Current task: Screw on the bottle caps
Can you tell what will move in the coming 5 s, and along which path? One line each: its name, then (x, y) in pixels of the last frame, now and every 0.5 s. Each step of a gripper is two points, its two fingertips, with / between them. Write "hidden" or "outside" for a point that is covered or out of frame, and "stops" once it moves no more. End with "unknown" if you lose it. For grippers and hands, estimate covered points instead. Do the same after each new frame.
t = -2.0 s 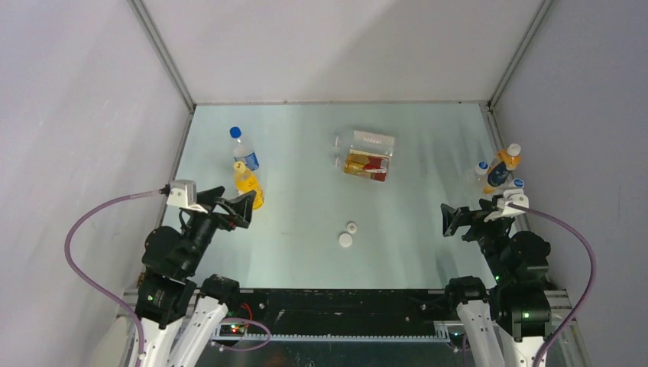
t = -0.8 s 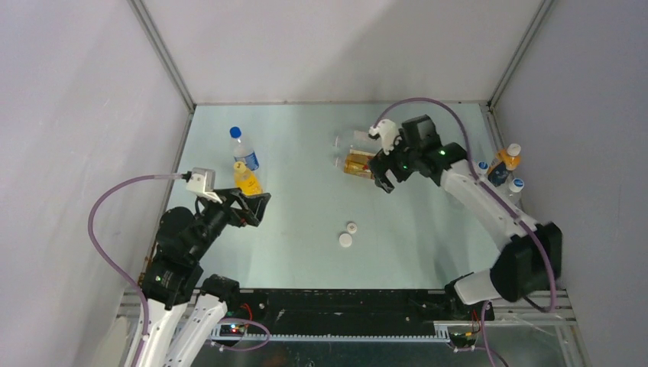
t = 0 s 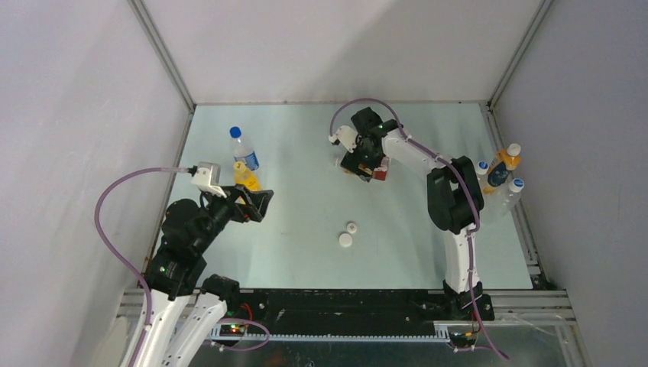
bottle with red and gold label: (363, 165) (360, 169) (360, 187) (379, 210) (388, 226) (386, 232) (380, 236) (375, 238) (373, 238) (371, 236) (365, 215)
robot's left gripper: (245, 186)/(272, 190) (248, 185)/(274, 189) (249, 183)/(275, 189) (252, 180)/(278, 189) (257, 178)/(281, 189) (267, 184)/(286, 190) (278, 182)/(297, 183) (287, 189)/(308, 193) (292, 193)/(315, 198) (303, 198)/(324, 200) (323, 207)/(344, 212)
robot's right gripper: (364, 178)/(376, 157) (363, 182)/(372, 163) (361, 199)/(372, 183) (375, 223)/(391, 211) (384, 237)/(403, 227) (379, 245)/(399, 237) (368, 227)/(393, 220) (359, 218)/(384, 210) (356, 221)/(380, 213) (359, 222)/(370, 219) (356, 187)/(369, 183)

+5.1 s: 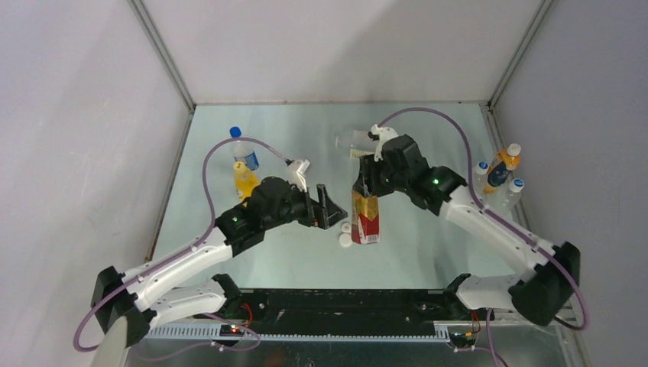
bottle with red and gold label: (364, 213) (362, 216) (359, 214) (349, 212) (326, 210) (302, 208) (292, 210) (291, 212) (296, 214) (305, 216) (314, 218)
small white bottle cap: (346, 227) hidden hidden hidden hidden (346, 227) (346, 228) (346, 229) (350, 223) (356, 214) (362, 205)
robot's left gripper: (325, 208)/(346, 213) (349, 207)/(370, 216) (359, 212)/(376, 224) (347, 209)/(362, 222) (313, 200)/(330, 213) (297, 201)/(312, 218) (283, 200)/(298, 218) (286, 204)/(300, 222) (288, 205)/(301, 223) (287, 199)/(298, 218) (310, 208)/(314, 230)
robot's right gripper: (356, 186)/(369, 183) (362, 185)/(375, 183) (365, 185)/(377, 183) (355, 188)/(378, 184) (381, 175)/(403, 176) (358, 207)/(382, 205) (341, 225)/(356, 222) (340, 228)/(351, 226) (343, 226)/(349, 225) (342, 205)/(347, 202) (360, 203)/(362, 195)

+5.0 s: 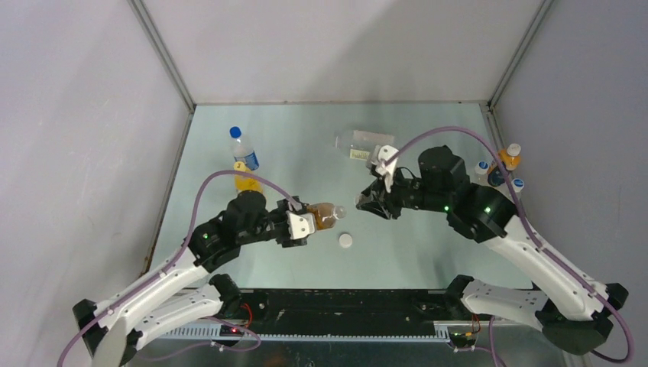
bottle with red and gold label: (313, 218) (324, 218) (328, 217) (331, 220) (332, 223) (333, 225) (333, 220) (331, 219) (331, 215) (330, 212) (328, 203)
small white bottle cap: (361, 205) (364, 211) (364, 216) (364, 219) (364, 222) (364, 225) (362, 220) (360, 217) (359, 208) (356, 208) (353, 199)
robot's left gripper: (309, 208)/(313, 230) (321, 208)/(322, 231) (326, 208)/(326, 231) (329, 212)/(328, 235) (333, 217)/(330, 239) (332, 218)/(329, 241) (332, 212)/(330, 235) (329, 209)/(329, 232) (330, 206)/(333, 228) (328, 202)/(332, 223) (325, 192)/(334, 211)
robot's right gripper: (358, 202)/(361, 195) (364, 215)/(363, 206) (361, 220)/(360, 211) (361, 222)/(360, 213) (362, 226)/(360, 217) (363, 228)/(361, 219) (362, 223)/(361, 214) (359, 221)/(358, 213) (358, 213)/(358, 204) (355, 209)/(359, 203) (353, 196)/(359, 196)

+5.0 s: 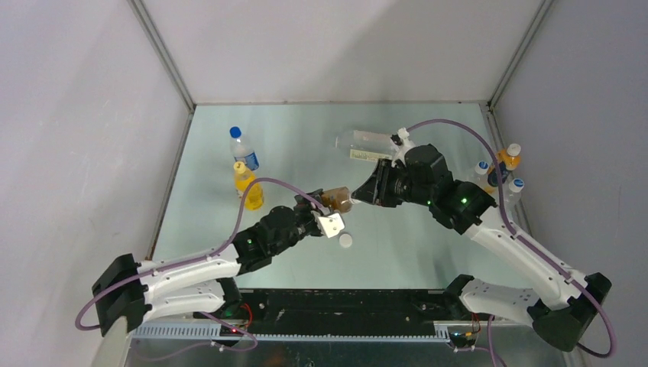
bottle with red and gold label: (328, 203) (329, 204) (332, 215) (334, 218) (336, 221) (335, 219) (333, 208) (337, 206) (343, 208) (349, 215) (352, 222)
small white bottle cap: (353, 199) (353, 199) (356, 205) (357, 209) (358, 213) (356, 211) (352, 201) (355, 200) (362, 200) (368, 206) (372, 215)
robot's left gripper: (325, 192)/(334, 211) (325, 195)/(334, 214) (337, 211)/(339, 233) (341, 221)/(341, 243) (339, 215)/(341, 237) (335, 214)/(339, 235) (329, 199)/(338, 218) (335, 195)/(346, 214) (338, 197)/(348, 217) (352, 206)/(355, 229) (352, 219)/(352, 242)
robot's right gripper: (353, 196)/(358, 196) (354, 197)/(359, 196) (356, 212)/(358, 204) (357, 224)/(357, 216) (355, 216)/(356, 207) (352, 214)/(354, 207) (351, 200)/(357, 199) (346, 198)/(365, 198) (375, 203)/(401, 184) (386, 224)/(402, 188) (383, 238)/(382, 207)

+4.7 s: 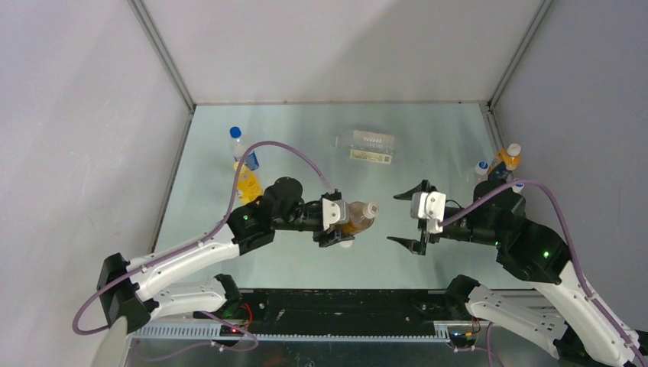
bottle with red and gold label: (352, 218) (351, 226) (350, 229) (346, 222) (343, 214) (346, 213) (353, 225) (354, 228) (349, 220) (340, 203) (346, 210)
small white bottle cap: (372, 210) (373, 220) (373, 224) (369, 219) (365, 211) (369, 211) (375, 223) (378, 226) (372, 219) (367, 205) (371, 211)
robot's left gripper: (353, 213)/(355, 236) (351, 222)/(350, 245) (350, 224)/(348, 247) (348, 223)/(346, 246) (338, 199)/(343, 220) (341, 199)/(344, 221) (350, 220)/(348, 242) (353, 223)/(350, 245) (349, 212)/(349, 235) (330, 184)/(339, 200) (339, 192)/(344, 214)
robot's right gripper: (386, 234)/(392, 197) (378, 234)/(376, 211) (373, 231)/(371, 216) (371, 227)/(371, 216) (366, 208)/(372, 205) (375, 216)/(390, 193) (383, 243)/(383, 209) (378, 237)/(376, 219) (372, 224)/(373, 214) (365, 203)/(371, 201) (378, 220)/(389, 191)

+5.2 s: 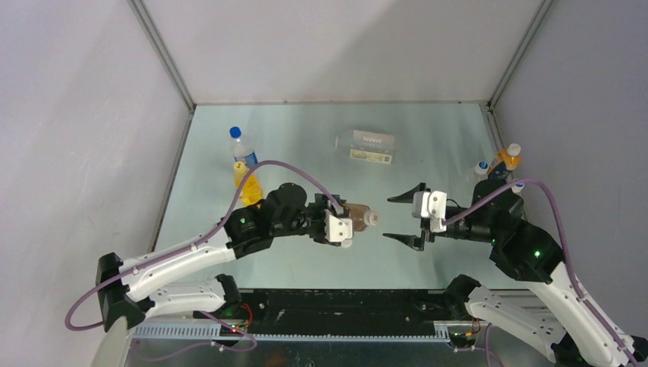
bottle with red and gold label: (350, 217) (352, 224) (352, 228) (351, 221) (348, 208) (354, 213) (356, 231) (354, 232) (339, 208) (334, 196) (346, 209)
small white bottle cap: (373, 218) (375, 225) (376, 229) (374, 220) (377, 208) (377, 211) (380, 230) (377, 232) (362, 209) (359, 194) (368, 206)
robot's left gripper: (346, 205)/(347, 228) (349, 218)/(347, 242) (350, 219)/(348, 242) (348, 213)/(349, 236) (344, 194)/(352, 212) (347, 205)/(351, 226) (353, 226)/(351, 248) (350, 228)/(347, 250) (334, 197)/(338, 219) (326, 184)/(333, 204) (341, 207)/(341, 228)
robot's right gripper: (382, 231)/(386, 200) (377, 236)/(375, 217) (376, 238)/(374, 223) (373, 222)/(376, 213) (378, 204)/(385, 204) (379, 221)/(393, 189) (380, 241)/(378, 215) (377, 237)/(375, 226) (363, 207)/(368, 201) (359, 199)/(371, 186) (374, 226)/(375, 196)

